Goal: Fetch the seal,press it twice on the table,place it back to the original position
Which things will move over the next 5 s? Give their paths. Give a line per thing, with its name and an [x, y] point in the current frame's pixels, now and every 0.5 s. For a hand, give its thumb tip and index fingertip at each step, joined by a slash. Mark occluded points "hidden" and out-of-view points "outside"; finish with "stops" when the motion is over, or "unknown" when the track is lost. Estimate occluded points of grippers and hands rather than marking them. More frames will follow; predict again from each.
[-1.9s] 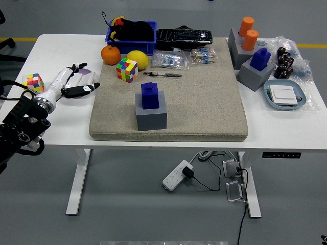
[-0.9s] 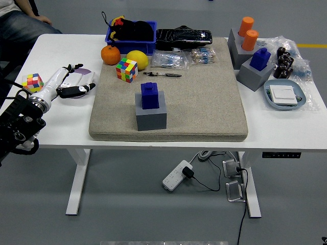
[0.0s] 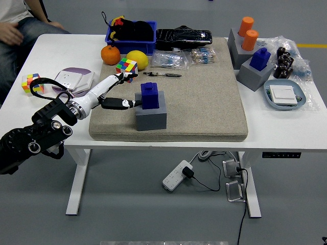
blue block seal: [150, 95] [150, 95] [150, 95] [150, 94] [149, 89] [129, 82] [112, 92] [111, 105] [111, 108] [110, 109] [113, 101]
left robot hand: [142, 103]/[137, 75] [152, 106]/[151, 73] [151, 105]/[151, 77] [151, 102]/[148, 78] [150, 96]/[146, 73] [130, 89]/[125, 66] [114, 99]/[108, 78] [113, 111]/[107, 91] [114, 115]/[107, 95] [113, 116]/[106, 96] [116, 108]/[110, 88]

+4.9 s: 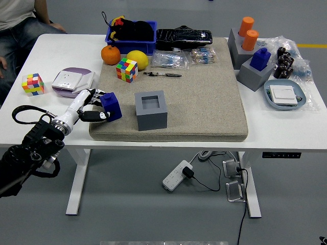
blue block seal: [111, 107] [124, 78] [143, 87] [150, 92] [149, 95] stops
left robot hand: [113, 114]/[107, 94] [125, 86]/[119, 62] [143, 96]/[140, 71] [151, 101]/[149, 77] [150, 104]/[149, 80] [150, 106]/[150, 82] [153, 107]/[153, 82] [157, 99]/[152, 72] [141, 70]/[129, 41] [111, 53]/[95, 25] [95, 60]/[78, 34]

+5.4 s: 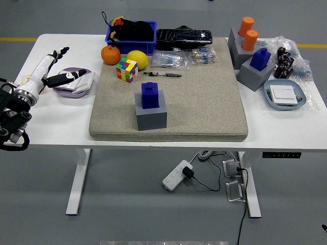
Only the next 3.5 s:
left robot hand: [85, 71]/[68, 48] [76, 82]/[59, 62] [70, 75]/[53, 56] [68, 71]/[51, 52] [63, 71]/[46, 53] [60, 70]/[43, 53] [62, 69]/[45, 51] [63, 68]/[46, 51]

